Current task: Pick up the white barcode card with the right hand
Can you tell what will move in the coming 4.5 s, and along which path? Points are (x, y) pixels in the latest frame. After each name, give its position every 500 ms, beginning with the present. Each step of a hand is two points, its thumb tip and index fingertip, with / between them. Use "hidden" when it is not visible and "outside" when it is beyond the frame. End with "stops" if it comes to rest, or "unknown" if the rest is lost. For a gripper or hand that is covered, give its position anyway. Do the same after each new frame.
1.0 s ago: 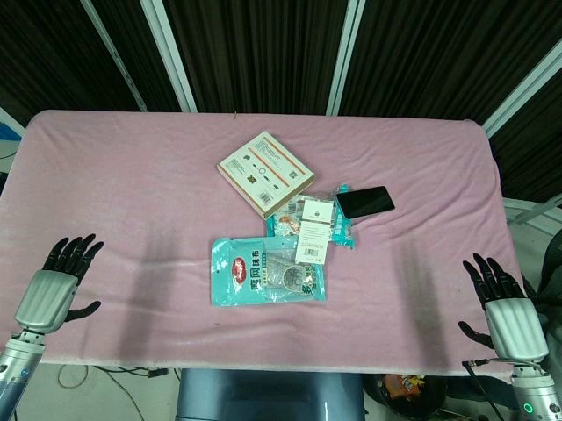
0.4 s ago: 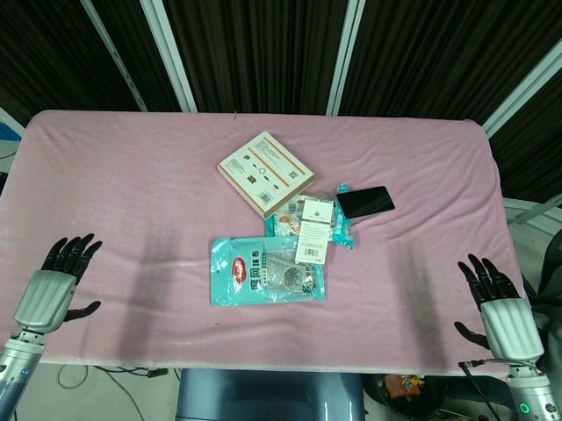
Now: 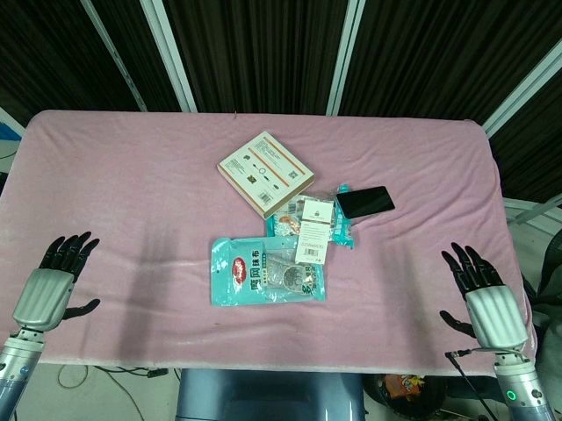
white barcode card: (314, 232) (314, 232) (314, 232) (314, 232) (314, 232) (315, 233) (328, 233) (338, 227) (374, 266) (398, 296)
right robot hand: (440, 311)/(442, 252) (382, 274)/(370, 217) (346, 261)/(309, 219) (325, 254)/(289, 229) (317, 248)/(284, 230) (321, 247)/(294, 238) (332, 247)/(304, 239) (342, 243)/(313, 232) (375, 288)/(353, 262) (393, 321)/(378, 289)

